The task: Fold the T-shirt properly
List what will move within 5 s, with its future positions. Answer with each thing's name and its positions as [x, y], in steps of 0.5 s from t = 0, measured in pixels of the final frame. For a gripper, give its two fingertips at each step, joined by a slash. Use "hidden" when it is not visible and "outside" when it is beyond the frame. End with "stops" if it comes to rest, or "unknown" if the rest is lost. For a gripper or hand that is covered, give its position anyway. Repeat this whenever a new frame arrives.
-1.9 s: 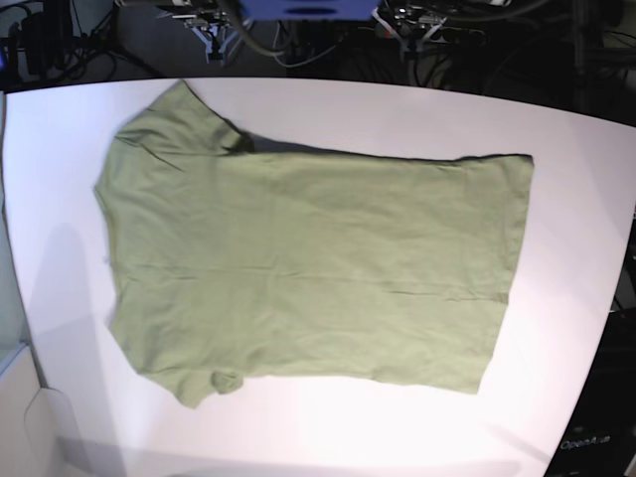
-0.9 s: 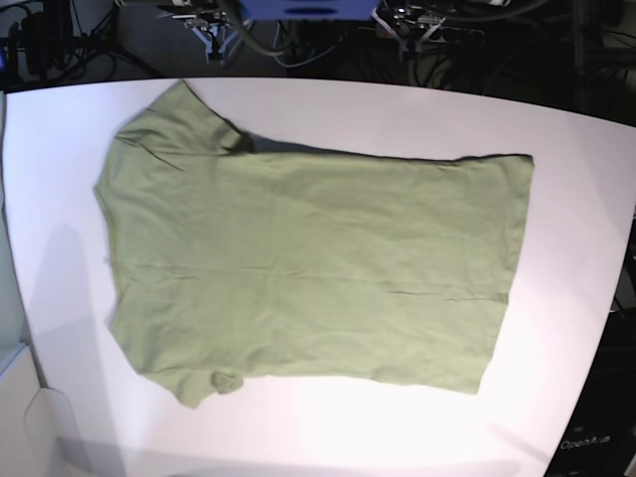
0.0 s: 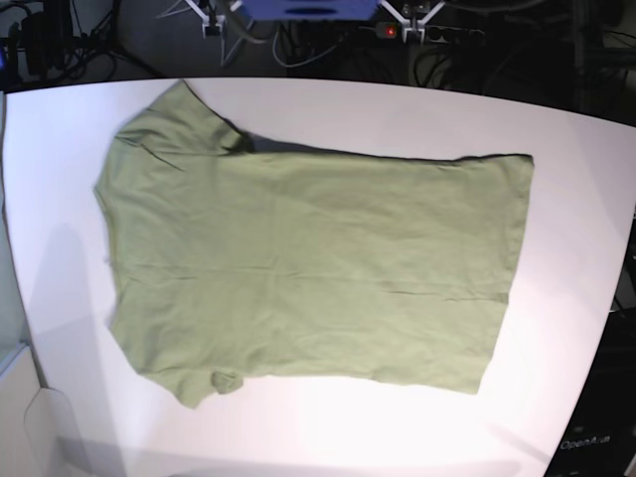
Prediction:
robot's left gripper: [401, 12]/[400, 12] outside outside outside [559, 95]/[546, 96] [606, 115]/[589, 118] [623, 126]/[606, 130] [623, 128]/[606, 132] [619, 127]/[602, 131] [599, 160]/[568, 163] [575, 157]/[545, 160]
robot's right gripper: [225, 7]/[224, 6] outside outside outside [142, 88]/[141, 88] [159, 118]/[138, 118] [147, 122]/[136, 113] [167, 122]/[160, 116] [173, 119]/[173, 118] stops

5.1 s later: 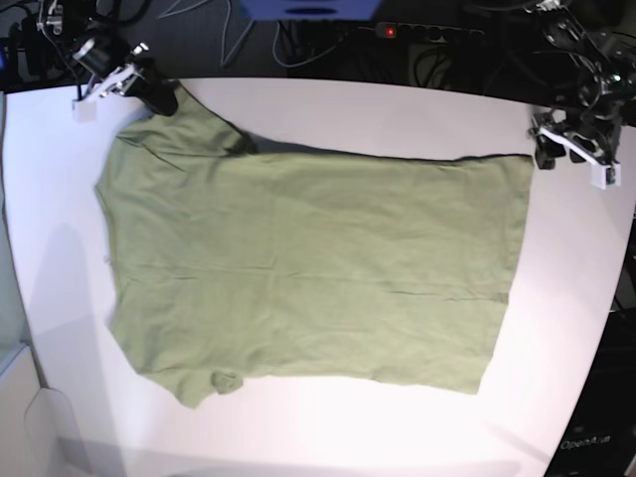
green T-shirt: [301, 258] [301, 258] [301, 258] [301, 258] [301, 258] [301, 258] [304, 258] [308, 257] [315, 257] [318, 266] [319, 276]
robot's left gripper: [568, 164]/[538, 166] [554, 170]/[525, 173] [542, 170]/[514, 174] [513, 164]/[488, 166] [506, 161]/[495, 162] [507, 164]/[496, 165] [508, 167]/[507, 167] [509, 165]/[507, 166] [532, 173]/[530, 173] [536, 178]/[534, 178] [546, 186]/[543, 186]
robot's right gripper: [170, 119]/[169, 118] [167, 120]/[166, 119] [170, 122]/[170, 121] [173, 125]/[172, 125] [173, 125]/[172, 125] [174, 122]/[173, 122] [174, 122]/[173, 122] [174, 130]/[174, 130] [152, 161]/[152, 160] [147, 207]/[147, 207] [151, 228]/[150, 227]

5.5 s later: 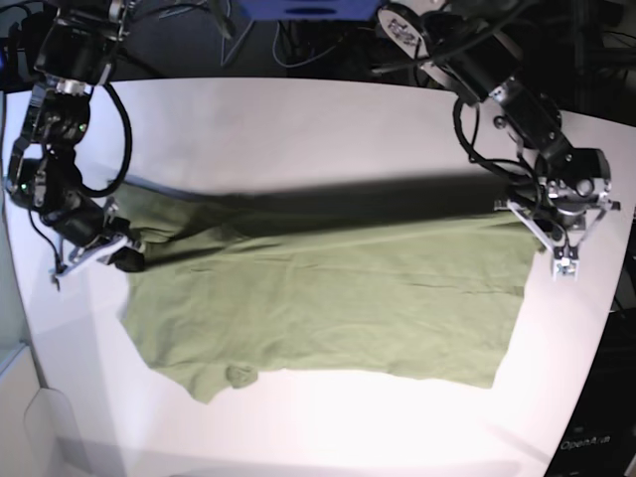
green T-shirt: [320, 286] [320, 295] [319, 300] [318, 304] [317, 305] [315, 306] [311, 306] [308, 306] [308, 306] [312, 302] [314, 279]
robot's left gripper: [553, 225]/[550, 224] [544, 258]/[542, 258] [556, 284]/[554, 283] [539, 289]/[537, 289] [538, 304]/[536, 303] [547, 302]/[518, 303] [535, 284]/[507, 283] [536, 282]/[507, 282] [495, 278]/[490, 278] [511, 251]/[509, 251] [492, 217]/[490, 216]
robot's right gripper: [140, 271]/[139, 270] [153, 301]/[152, 301] [143, 314]/[142, 313] [151, 308]/[150, 308] [160, 302]/[159, 302] [158, 300]/[156, 300] [153, 300]/[149, 299] [167, 278]/[127, 274] [147, 266]/[147, 266] [145, 255]/[145, 255] [145, 219]/[145, 219]

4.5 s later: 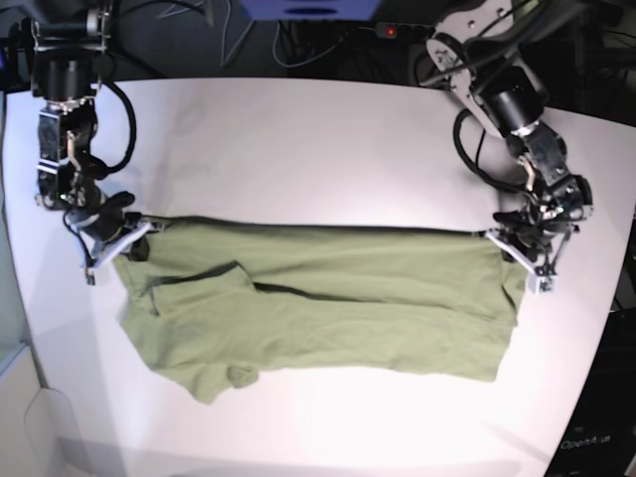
green T-shirt: [312, 302] [314, 279] [305, 250] [297, 220] [301, 207] [307, 198] [307, 198] [312, 195] stops
robot's left gripper: [511, 251]/[509, 251] [492, 217]/[490, 216] [494, 186]/[491, 186] [492, 161]/[490, 161] [502, 142]/[500, 142] [513, 137]/[511, 137] [515, 143]/[513, 143] [528, 143]/[525, 143] [555, 178]/[535, 176] [567, 182]/[544, 180] [576, 174]/[554, 172]
robot's right gripper: [145, 255]/[145, 255] [145, 219]/[145, 219] [127, 185]/[126, 185] [118, 145]/[118, 145] [120, 140]/[120, 140] [120, 137]/[119, 137] [119, 140]/[118, 140] [122, 167]/[122, 167] [130, 209]/[124, 210] [159, 310]/[120, 324] [209, 314]/[174, 320]

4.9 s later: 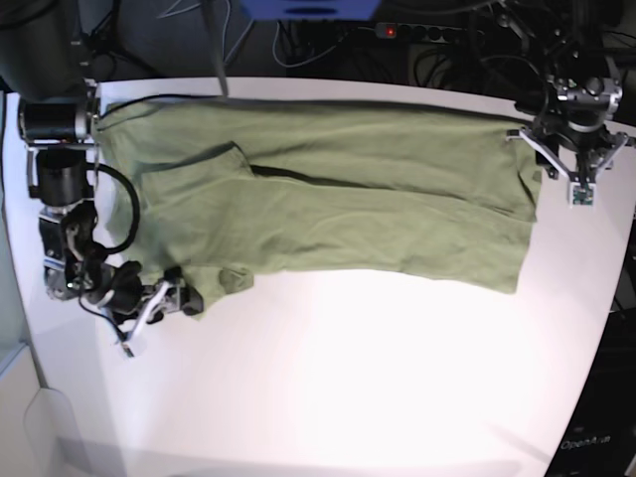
green T-shirt: [316, 193] [316, 193] [316, 193] [316, 193] [316, 193] [316, 193] [316, 193] [318, 194] [322, 190] [322, 167] [321, 159]
robot's left gripper: [576, 174]/[554, 172] [576, 174]/[554, 172] [588, 216]/[563, 216] [581, 267]/[543, 268] [545, 293]/[511, 298] [519, 291]/[487, 297] [507, 291]/[497, 293] [514, 294]/[512, 294] [521, 277]/[518, 277] [526, 247]/[523, 247] [537, 220]/[534, 221]
robot's right gripper: [201, 316]/[166, 322] [205, 312]/[186, 314] [195, 305]/[194, 305] [194, 304]/[193, 304] [195, 302]/[194, 302] [195, 301]/[194, 301] [195, 301]/[194, 301] [182, 299]/[180, 299] [187, 278]/[185, 279] [173, 236]/[171, 237] [186, 184]/[184, 186]

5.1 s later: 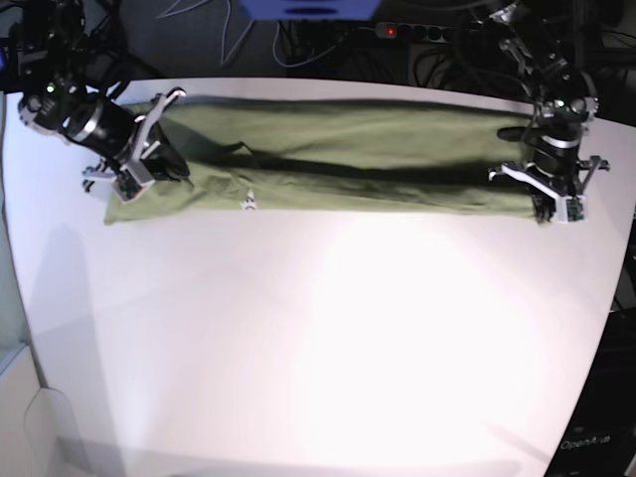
green T-shirt: [321, 158] [320, 150] [324, 144] [329, 140] stops
robot's left gripper: [539, 219]/[537, 219] [543, 195]/[540, 195] [551, 176]/[548, 176] [546, 176]/[526, 175] [557, 160]/[522, 160] [557, 146]/[522, 145] [583, 158]/[548, 160] [567, 153]/[534, 156] [560, 164]/[528, 168] stops
robot's right gripper: [189, 178]/[187, 179] [189, 143]/[187, 145] [190, 132]/[188, 134] [190, 133]/[188, 134] [189, 138]/[188, 139] [189, 146]/[187, 147] [187, 154]/[185, 155] [186, 155]/[184, 156] [187, 153]/[186, 154] [189, 149]/[185, 153] [194, 120]/[147, 152]

